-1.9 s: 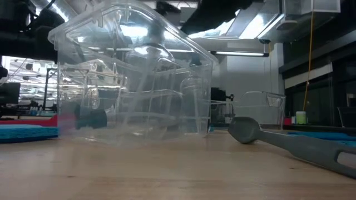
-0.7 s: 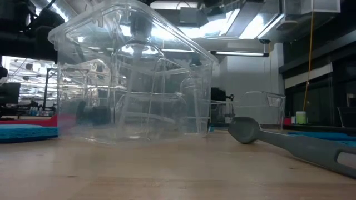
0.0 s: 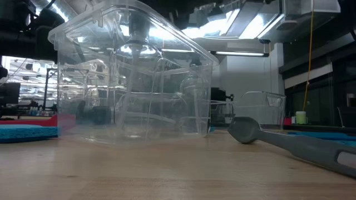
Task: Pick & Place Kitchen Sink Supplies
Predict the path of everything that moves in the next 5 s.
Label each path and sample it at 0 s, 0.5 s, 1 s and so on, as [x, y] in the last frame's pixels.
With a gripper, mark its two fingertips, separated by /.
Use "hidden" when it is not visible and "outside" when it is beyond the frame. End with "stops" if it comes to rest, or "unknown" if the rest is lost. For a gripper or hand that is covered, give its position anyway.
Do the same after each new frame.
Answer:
clear plastic bin: [133, 76] [131, 76] [130, 76] [130, 76] [130, 76] [126, 75] stops
clear pump bottle: [137, 81] [138, 91] [139, 101] [139, 101] [139, 101] [134, 101] stops
clear pump bottle: [137, 115] [133, 114] [130, 114] [130, 114] [130, 114] [126, 113] stops
robot's right gripper: outside [143, 32]/[143, 32] [156, 45]/[156, 45] [169, 48]/[169, 48] [174, 49]/[174, 49] [180, 35]/[180, 35] outside [223, 15]/[223, 16] [221, 32]/[221, 33] [204, 42]/[206, 47] [199, 51]/[203, 58]

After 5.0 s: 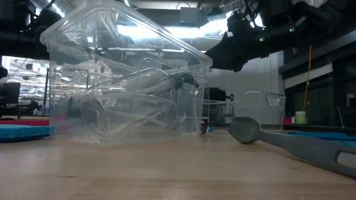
clear pump bottle: [195, 98] [194, 98] [195, 89] [197, 78] [196, 62] [181, 34] [151, 38] [133, 52] [128, 56] stops
robot's right gripper: [199, 51]/[203, 58] [189, 47]/[194, 54] [182, 53]/[186, 58] [188, 49]/[190, 52] [194, 12]/[196, 15] outside outside outside/[152, 1] [136, 7]/[140, 17] [141, 2]/[144, 8] outside/[138, 11]

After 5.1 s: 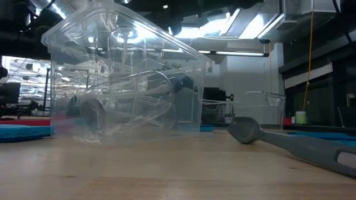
clear pump bottle: [127, 57] [127, 57] [128, 51] [132, 35] [130, 40] [120, 51] [109, 62] [101, 71] [101, 71] [103, 72] [107, 73]
robot's right gripper: outside/[136, 12] [112, 2]/[124, 18] [115, 4]/[120, 12] outside outside/[148, 4] outside/[161, 3] [138, 3]/[143, 17] [126, 13]/[138, 27] [146, 24]/[156, 27] [135, 29]/[143, 31] [152, 58]/[157, 58]

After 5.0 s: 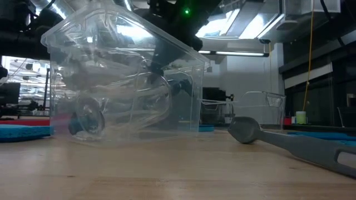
clear plastic bin: [125, 75] [125, 75] [125, 75] [127, 75] [133, 77] [138, 78] stops
clear pump bottle: [131, 104] [131, 104] [131, 104] [134, 104] [145, 106] [154, 107] stops
clear pump bottle: [107, 73] [105, 74] [105, 74] [106, 74] [112, 74] [118, 75] stops
clear pump bottle: [121, 116] [121, 116] [121, 116] [123, 116] [129, 116] [135, 116] stops
robot's left gripper: [101, 56]/[98, 53] [101, 56]/[98, 53] [101, 56]/[98, 53] [101, 56]/[98, 54] [101, 56]/[98, 51] [100, 38]/[94, 23] [96, 19]/outside outside outside outside outside
robot's right gripper: [152, 58]/[157, 58] [130, 15]/[136, 18] outside [139, 0]/[138, 9] [198, 10]/[194, 18] outside outside outside/[208, 2] [211, 1]/[208, 6] stops

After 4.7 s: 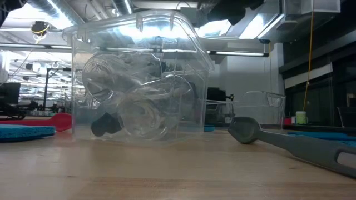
robot's right gripper: [212, 3]/[209, 8] outside/[207, 6] outside/[207, 5] outside/[206, 4] outside/[206, 4] outside/[206, 3] outside/[202, 1] outside/[201, 3] outside/[201, 4] outside/[200, 5] [203, 2]/[201, 7]

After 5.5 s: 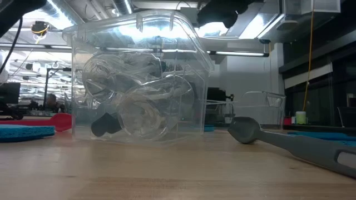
robot's right gripper: [199, 7]/[198, 12] [195, 5]/[195, 10] [195, 6]/[195, 11] [196, 8]/[196, 12] [196, 8]/[196, 12] [195, 5]/[195, 10] [195, 5]/[195, 10] [195, 5]/[195, 10] [195, 5]/[195, 10] [195, 5]/[195, 10] outside/[203, 1]

